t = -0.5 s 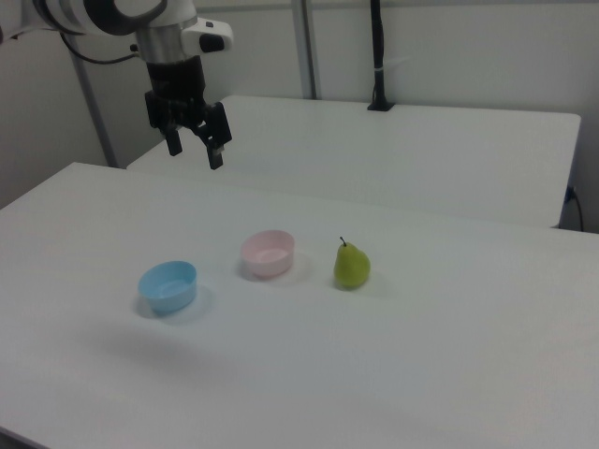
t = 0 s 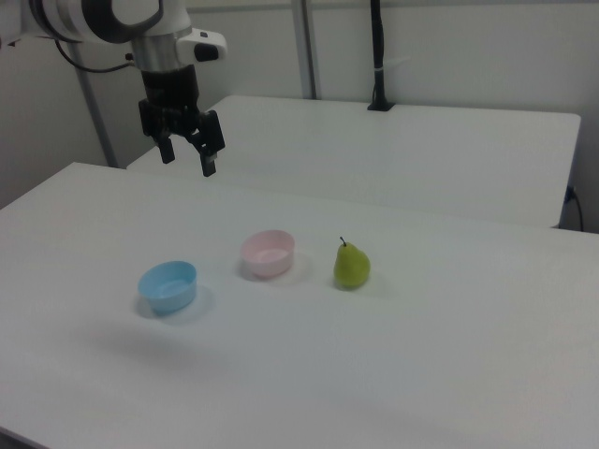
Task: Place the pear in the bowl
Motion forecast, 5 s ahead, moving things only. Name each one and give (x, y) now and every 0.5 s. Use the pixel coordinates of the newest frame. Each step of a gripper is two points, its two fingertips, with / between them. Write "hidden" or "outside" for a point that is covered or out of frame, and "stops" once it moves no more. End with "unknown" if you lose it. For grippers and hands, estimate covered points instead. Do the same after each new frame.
green pear: (352, 266) (352, 266) (352, 266) (353, 266) (354, 266) (354, 266) (330, 245) (296, 216) (264, 190) (263, 217) (262, 243)
gripper: (210, 174)/(173, 162) (217, 173)/(179, 162) (273, 180)/(232, 171) (346, 233)/(304, 228) (369, 267)/(331, 262) (373, 270)/(337, 265) (371, 254)/(344, 251) (329, 190)/(301, 188) (277, 193)/(250, 191) (272, 225)/(245, 225) (278, 243)/(249, 242)

